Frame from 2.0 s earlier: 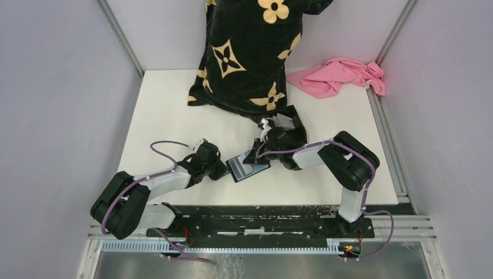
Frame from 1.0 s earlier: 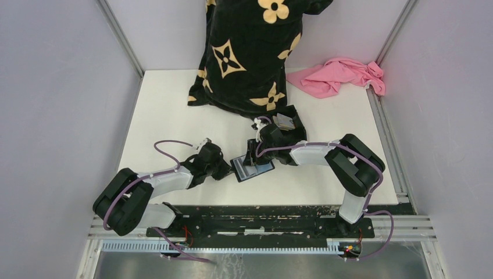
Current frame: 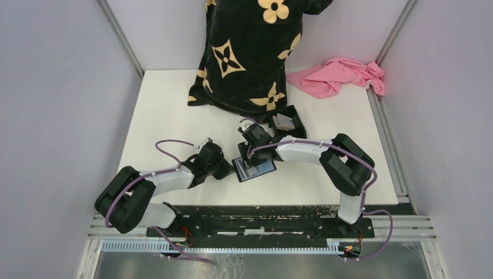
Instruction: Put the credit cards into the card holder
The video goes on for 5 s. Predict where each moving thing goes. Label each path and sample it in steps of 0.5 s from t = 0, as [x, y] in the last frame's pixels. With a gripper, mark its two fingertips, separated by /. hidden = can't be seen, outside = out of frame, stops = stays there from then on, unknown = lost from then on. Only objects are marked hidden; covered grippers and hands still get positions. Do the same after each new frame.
robot's left gripper: [235, 170]/[235, 170] [237, 170]/[237, 170] [240, 171]/[240, 171] [241, 171]/[241, 171] [242, 171]/[242, 171] [240, 169]/[241, 168] [225, 167]/[234, 161] [229, 152]/[245, 142] [231, 153]/[244, 144] [234, 153]/[245, 145] [235, 152]/[246, 145]
robot's right gripper: [245, 166]/[252, 163] [246, 166]/[254, 163] [248, 168]/[257, 164] [251, 168]/[257, 166] [252, 169]/[258, 168] [248, 164]/[258, 161] [252, 150]/[261, 146] [267, 109]/[285, 106] [275, 113]/[288, 113] [276, 118]/[288, 119] [278, 120]/[285, 120]

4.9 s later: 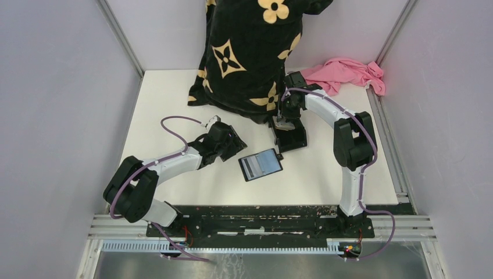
silver credit card with black stripe: [283, 123] [283, 123] [283, 123] hidden hidden hidden [267, 164] [264, 167] [259, 166] [254, 164] [253, 165]
robot's left gripper: [235, 152]/[246, 145] [236, 152]/[246, 145] [237, 153]/[247, 146] [239, 151]/[248, 145] [246, 136]/[257, 133] [246, 138]/[258, 136] [251, 147]/[262, 147] [249, 153]/[255, 153] [250, 156]/[254, 156] [250, 160]/[252, 160] [251, 160]/[251, 160]
robot's right gripper: [278, 120]/[286, 121] [274, 119]/[281, 120] [279, 119]/[281, 119] [289, 118]/[289, 118] [291, 115]/[291, 115] [282, 146]/[282, 146] [275, 160]/[275, 160] [272, 162]/[272, 162] [267, 160]/[267, 160] [262, 158]/[262, 158] [260, 158]/[260, 158]

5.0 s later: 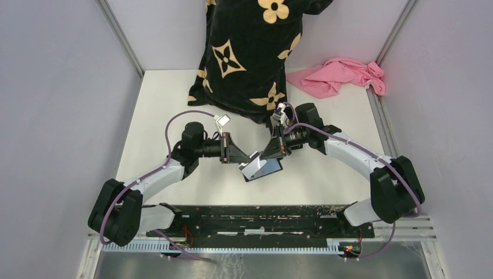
robot's right gripper: [260, 158]/[260, 158] [259, 146]/[264, 147] [267, 146]/[270, 146] [276, 140]/[276, 140] [280, 144]/[280, 144] [279, 150]/[279, 150] [280, 157]/[280, 157] stops

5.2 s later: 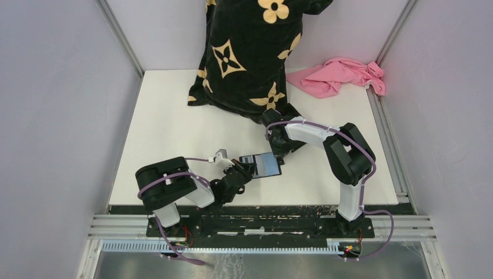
black card holder with blue sleeves: [260, 166] [260, 166] [260, 166] [260, 166] [260, 166] [261, 166] [261, 166] [259, 168] [256, 171] [253, 172] [253, 173]
grey credit card: [252, 167] [252, 167] [252, 167] [252, 167] [252, 167] [252, 168] hidden hidden hidden hidden [245, 175]
silver credit card with black stripe: [257, 166] [257, 166] [257, 166] [257, 166] [260, 166] [266, 165] [269, 165] [267, 166] [265, 168] stops
robot's left gripper: [255, 163]/[255, 163] [254, 165]/[254, 165] [254, 164]/[254, 164] [255, 164]/[255, 164] [258, 164]/[258, 164] [263, 163]/[263, 163] [268, 164]/[269, 163] [265, 168]/[270, 165] [256, 171]/[263, 168] [244, 166]/[254, 163] [226, 180]/[236, 175]
robot's right gripper: [280, 158]/[280, 158] [280, 158]/[280, 158] [280, 158]/[280, 158] [280, 158]/[280, 158] [280, 158]/[280, 158] [280, 158]/[280, 158] [279, 158]/[279, 158] [278, 159]/[279, 159] [273, 160]/[278, 159] [270, 159]/[277, 157] [263, 157]/[273, 155]

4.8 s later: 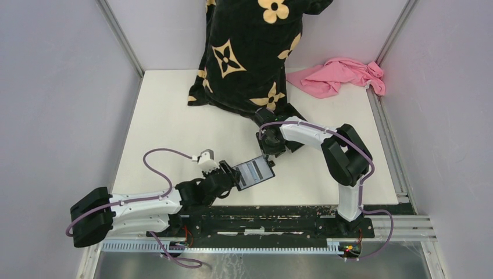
robot's left gripper: [229, 176]/[239, 171] [227, 183]/[237, 178] [231, 182]/[241, 177] [232, 182]/[241, 176] [233, 181]/[241, 175] [232, 180]/[241, 174] [232, 179]/[240, 173] [233, 178]/[241, 172] [239, 170]/[248, 164] [244, 166]/[252, 160] [250, 164]/[258, 159]
robot's right gripper: [266, 158]/[275, 156] [264, 159]/[273, 156] [266, 159]/[276, 155] [265, 160]/[276, 156] [266, 168]/[277, 164] [264, 167]/[275, 164] [265, 167]/[272, 165] [266, 167]/[272, 165] [267, 167]/[272, 166] [267, 167]/[272, 165] [271, 166]/[278, 164]

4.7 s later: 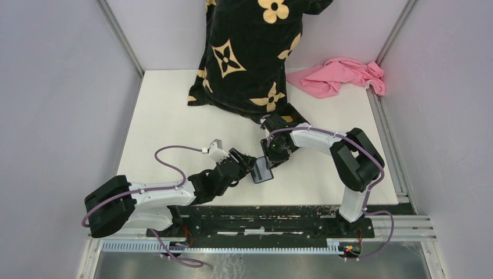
robot's left gripper: [247, 164]/[255, 158] [251, 164]/[259, 158] [254, 164]/[263, 158] [257, 165]/[265, 160] [260, 165]/[266, 162] [262, 170]/[264, 169] [261, 174]/[263, 173] [264, 174]/[265, 174] stops
robot's right gripper: [267, 167]/[274, 165] [272, 165]/[280, 163] [274, 162]/[280, 161] [276, 160]/[280, 159] [277, 160]/[280, 159] [277, 159]/[280, 159] [277, 159]/[279, 158] [278, 158]/[279, 158] [277, 160]/[278, 159] [277, 160]/[277, 160] [272, 162]/[272, 162]

